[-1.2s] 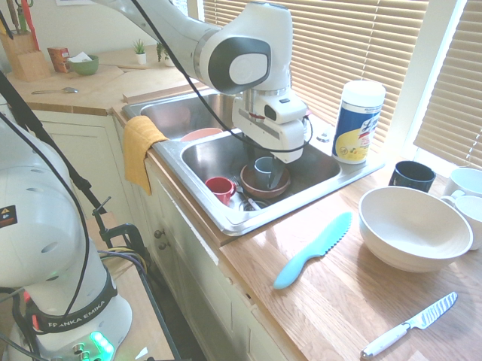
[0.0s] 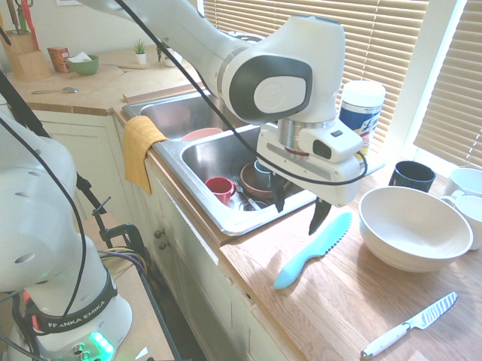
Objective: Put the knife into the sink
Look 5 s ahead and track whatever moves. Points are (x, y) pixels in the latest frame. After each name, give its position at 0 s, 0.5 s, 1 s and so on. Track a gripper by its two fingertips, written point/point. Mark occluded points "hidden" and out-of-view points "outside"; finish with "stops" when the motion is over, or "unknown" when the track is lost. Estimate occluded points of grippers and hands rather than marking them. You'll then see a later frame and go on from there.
light blue plastic knife: (315, 248) (315, 248) (315, 248) (314, 248) (300, 243) (303, 242) (311, 223) (319, 201) (300, 162) (267, 153) (262, 177)
gripper: (313, 230)/(280, 210) (319, 258)/(287, 236) (319, 263)/(287, 241) (321, 257)/(290, 237) (309, 250)/(292, 240) (304, 247)/(297, 243) (319, 235)/(312, 231) (321, 207)/(314, 203) (301, 165)/(294, 162) (263, 154)/(258, 152) (253, 181)/(249, 179)

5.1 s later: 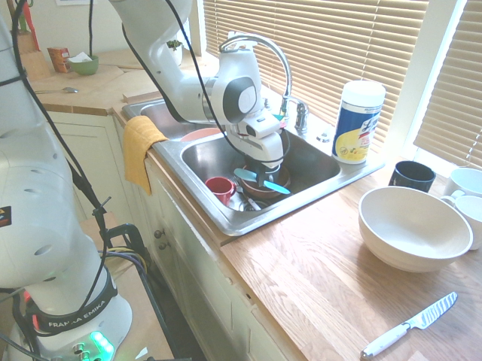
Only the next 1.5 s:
light blue plastic knife: (261, 180) (269, 191) (270, 202) hidden
gripper: (254, 183)/(250, 181) (264, 193)/(261, 190) (265, 205)/(261, 202) (265, 211)/(260, 207)

